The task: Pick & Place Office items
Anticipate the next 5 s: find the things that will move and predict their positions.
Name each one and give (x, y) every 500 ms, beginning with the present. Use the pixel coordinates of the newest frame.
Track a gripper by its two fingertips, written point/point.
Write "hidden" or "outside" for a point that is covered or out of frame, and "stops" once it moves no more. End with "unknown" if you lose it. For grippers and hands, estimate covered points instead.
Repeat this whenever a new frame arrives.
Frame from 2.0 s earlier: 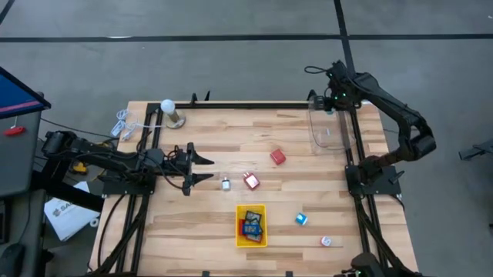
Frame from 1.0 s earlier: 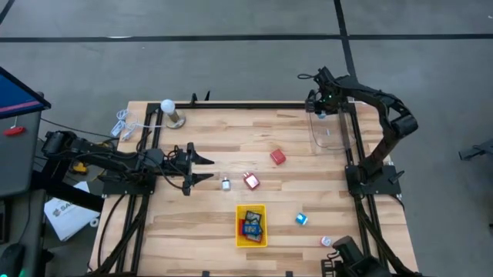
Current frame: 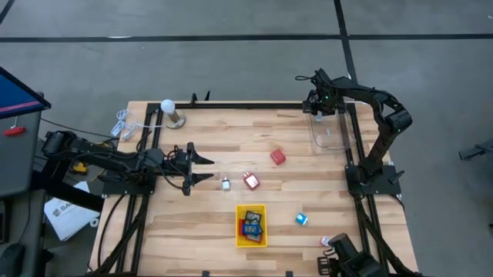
robot's left gripper: (215, 163)/(214, 174) (215, 163)/(214, 174) (215, 163)/(214, 174) (215, 163)/(214, 174) (215, 163)/(214, 174) (214, 170)/(212, 181) (213, 171)/(211, 183) (213, 172)/(210, 183) stops
robot's right gripper: (314, 115)/(321, 115) (315, 106)/(323, 107) (293, 132)/(299, 128) (298, 205)/(304, 198) (312, 242)/(321, 237) (319, 246)/(330, 240) (323, 246)/(332, 240) (323, 243)/(331, 238) (324, 243)/(333, 237) (324, 245)/(332, 240) (315, 245)/(323, 240)

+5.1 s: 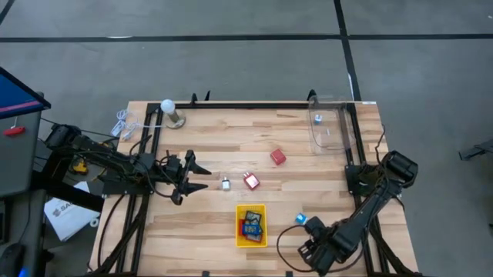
robot's left gripper: (211, 174)/(208, 186) (211, 174)/(208, 186) (211, 174)/(208, 186) (211, 174)/(208, 186) (211, 174)/(208, 186) (211, 174)/(208, 186) (212, 174)/(209, 186) (211, 175)/(208, 187) (196, 162)/(195, 174) (198, 164)/(197, 176) (205, 166)/(204, 178)
robot's right gripper: (311, 245)/(320, 239) (304, 243)/(312, 237) (302, 237)/(310, 229) (297, 242)/(307, 234) (299, 244)/(305, 239) (302, 231)/(308, 226) (305, 165)/(311, 162) (316, 128)/(323, 127) (320, 120)/(327, 119) (326, 123)/(333, 122) (326, 122)/(333, 123)

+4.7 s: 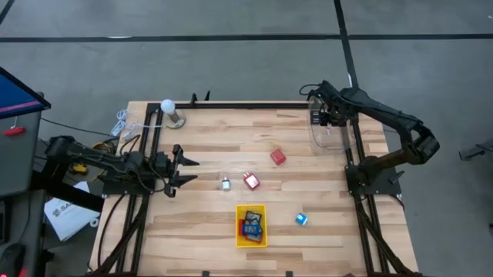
blue and white sharpener: (301, 219) (301, 219) (301, 219) (301, 219) (301, 219) hidden hidden hidden hidden (326, 123) (322, 125)
robot's left gripper: (200, 164)/(198, 176) (209, 167)/(208, 179) (214, 166)/(215, 177) (215, 166)/(219, 176) (216, 169)/(219, 181) (215, 172)/(218, 185) (216, 178)/(217, 191) stops
robot's right gripper: (325, 124)/(332, 125) (324, 121)/(332, 121) (317, 119)/(326, 119) (300, 133)/(308, 130) (292, 192)/(298, 186) (298, 228)/(304, 220) (299, 222)/(305, 213) (296, 195)/(301, 190) (313, 125)/(319, 124) (322, 124)/(329, 124) (318, 126)/(324, 126)

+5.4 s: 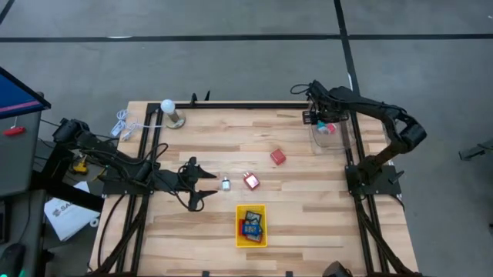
red box-shaped sharpener: (278, 157) (278, 157) (278, 157) (278, 157) (278, 157) (278, 157) (278, 157) (279, 156) (279, 156) (280, 157) (290, 149)
robot's right gripper: (316, 122)/(326, 121) (299, 131)/(308, 128) (282, 157)/(291, 152) (276, 148)/(285, 141) (267, 155)/(277, 147) (273, 158)/(282, 151) (275, 159)/(285, 153) (274, 159)/(284, 154) (275, 158)/(284, 153) (276, 158)/(283, 154) (271, 160)/(278, 155)

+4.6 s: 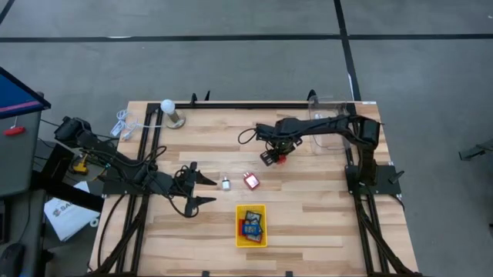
red box-shaped sharpener: (280, 157) (292, 147) (305, 136) (325, 120) (330, 125) (331, 137) stops
robot's right gripper: (276, 159)/(283, 155) (270, 158)/(277, 153) (303, 138)/(313, 134) (323, 118)/(333, 116) (326, 124)/(335, 124) (328, 138)/(337, 137) (325, 138)/(336, 138) (314, 131)/(325, 130) (279, 157)/(286, 153) (252, 171)/(260, 164) (248, 185)/(258, 176)

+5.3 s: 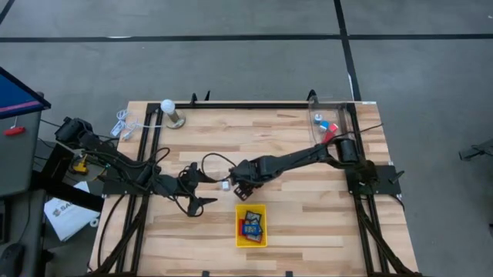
red sharpener with white label: (251, 181) (251, 181) hidden hidden hidden hidden hidden hidden (331, 138) (331, 138) hidden
robot's left gripper: (217, 181)/(218, 198) (218, 183)/(218, 200) (218, 183)/(218, 200) (218, 183)/(218, 200) (218, 184)/(218, 202) (218, 185)/(217, 202) (218, 184)/(218, 202) (218, 184)/(218, 201) (218, 184)/(218, 201) (218, 184)/(218, 201) (211, 170)/(216, 184)
robot's right gripper: (247, 187)/(256, 178) (252, 181)/(260, 173) (254, 178)/(260, 171) (271, 145)/(279, 139) (313, 126)/(324, 123) (332, 139)/(342, 139) (332, 138)/(342, 139) (326, 140)/(336, 140) (324, 140)/(335, 140) (320, 133)/(332, 133) (298, 145)/(306, 142)

